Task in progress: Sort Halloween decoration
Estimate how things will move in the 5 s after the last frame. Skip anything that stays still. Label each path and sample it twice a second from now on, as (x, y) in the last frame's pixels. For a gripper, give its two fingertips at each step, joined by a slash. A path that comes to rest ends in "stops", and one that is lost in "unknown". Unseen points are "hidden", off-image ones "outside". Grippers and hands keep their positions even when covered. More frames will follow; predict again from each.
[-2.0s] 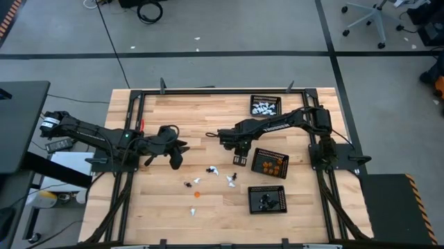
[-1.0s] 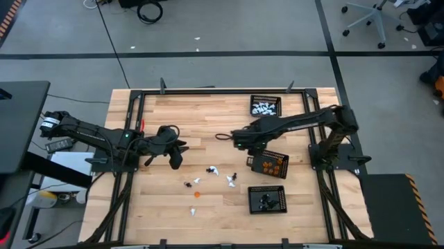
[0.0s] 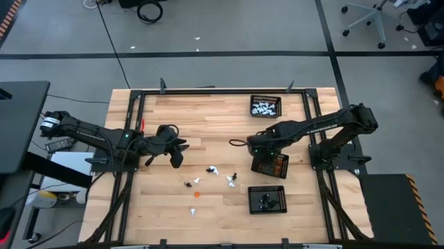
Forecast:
robot's right gripper: (264, 165)/(266, 157) (228, 175)/(228, 166) (211, 176)/(212, 165) (215, 175)/(216, 165) (213, 173)/(214, 168) (213, 171)/(213, 168) (213, 169)/(213, 167) (214, 164)/(214, 162) (223, 146)/(223, 144) (251, 110)/(251, 108) (269, 99)/(270, 98)

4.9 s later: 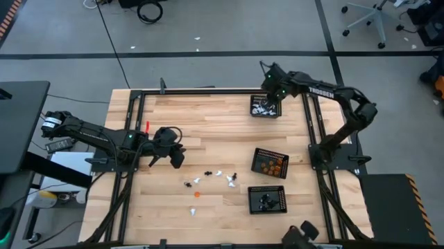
robot's left gripper: (183, 146)/(186, 150) (183, 146)/(186, 150) (183, 146)/(186, 150) (184, 146)/(187, 150) (187, 141)/(189, 146) stops
robot's right gripper: (268, 100)/(269, 98) (268, 102)/(271, 100) (251, 121)/(253, 118) (224, 149)/(226, 145) (222, 181)/(224, 173) (227, 184)/(230, 174) (228, 184)/(230, 176) (228, 183)/(229, 179) (227, 180)/(227, 176) (226, 174)/(227, 170) (230, 167)/(230, 164)

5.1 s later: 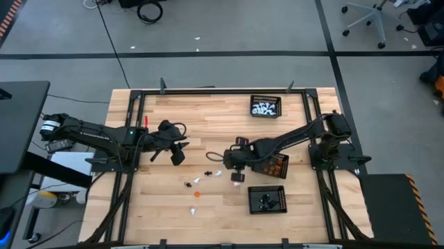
robot's right gripper: (230, 162)/(231, 159) (246, 130)/(246, 127) (264, 108)/(265, 105) (267, 106)/(268, 103) (266, 107)/(269, 102) (241, 129)/(243, 123) (232, 168)/(234, 156) (231, 190)/(231, 179) (237, 190)/(238, 179) (234, 188)/(235, 179) (233, 188)/(234, 180)

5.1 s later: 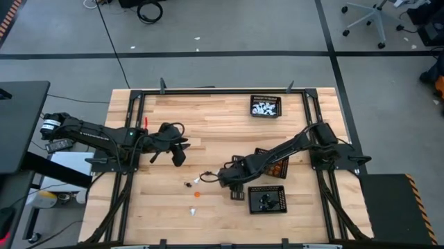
robot's right gripper: (232, 185)/(232, 177) (234, 177)/(237, 171) (236, 175)/(241, 171) (233, 179)/(239, 176) (229, 179)/(235, 175) (230, 178)/(234, 175) (226, 172)/(232, 168) (227, 171)/(232, 167) (229, 171)/(231, 170) (229, 176)/(230, 174) (253, 197)/(252, 195)

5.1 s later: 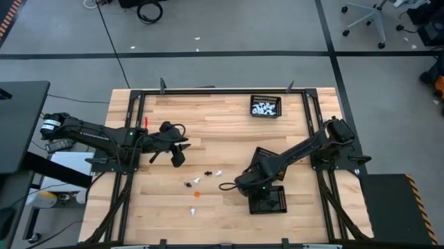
robot's right gripper: (259, 199)/(259, 196) (265, 205)/(264, 199) (247, 197)/(247, 189) (235, 191)/(236, 180) (235, 190)/(236, 179) (235, 184)/(235, 179) (234, 179)/(234, 176) (230, 155)/(230, 152) (249, 118)/(250, 116) (262, 109)/(264, 108) (262, 107)/(265, 103)

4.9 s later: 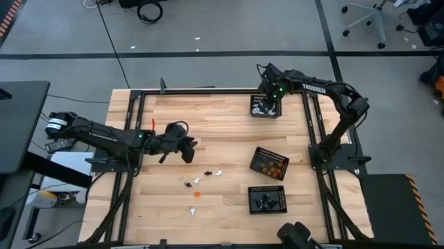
robot's left gripper: (194, 139)/(197, 142) (193, 154)/(195, 158) (187, 164)/(188, 169) (188, 166)/(189, 171) (189, 165)/(190, 170) (189, 165)/(190, 170) (188, 165)/(189, 170) (189, 164)/(190, 170) (191, 160)/(193, 165) stops
robot's right gripper: (263, 108)/(266, 104) (239, 128)/(242, 122) (221, 169)/(221, 161) (218, 179)/(218, 168) (218, 180)/(218, 170) (220, 177)/(219, 172) (221, 174)/(221, 171) (225, 154)/(225, 151) (245, 112)/(246, 110) (261, 106)/(263, 104) (253, 108)/(256, 104)

